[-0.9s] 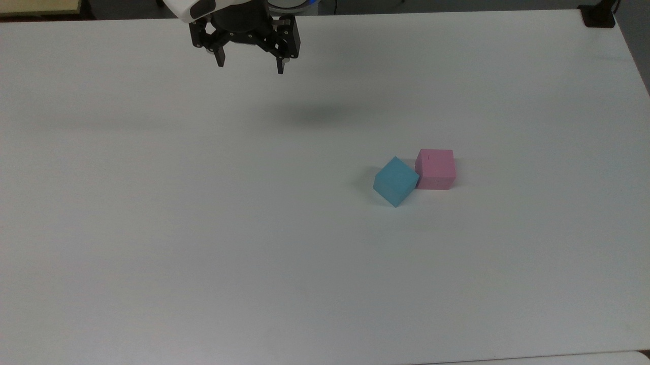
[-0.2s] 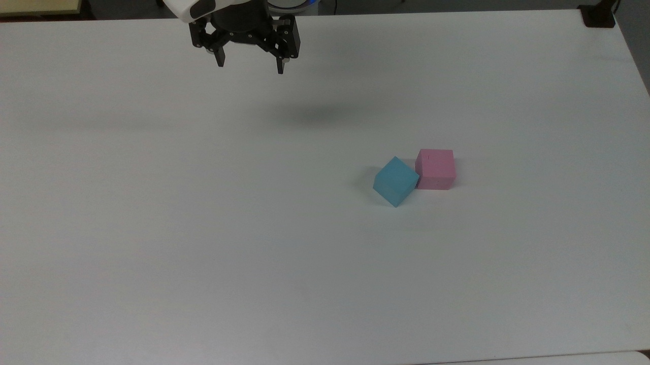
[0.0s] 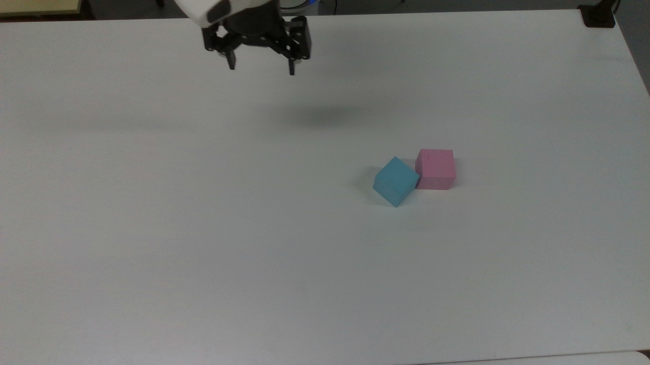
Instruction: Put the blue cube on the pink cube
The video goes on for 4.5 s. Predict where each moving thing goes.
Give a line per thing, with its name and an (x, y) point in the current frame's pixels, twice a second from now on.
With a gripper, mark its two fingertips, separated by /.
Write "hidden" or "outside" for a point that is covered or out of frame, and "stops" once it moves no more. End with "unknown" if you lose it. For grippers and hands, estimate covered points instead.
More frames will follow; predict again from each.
blue cube: (396, 181) (396, 181) (396, 181) (395, 181) (391, 181) (423, 162) (441, 155) stops
gripper: (238, 66)/(291, 71) (312, 123)/(361, 119) (352, 160)/(392, 145) (374, 178)/(407, 161) (372, 181)/(397, 170) (403, 155)/(430, 150) (426, 146)/(452, 144) (416, 141)/(460, 139) (308, 86)/(362, 86) (214, 46)/(270, 55)

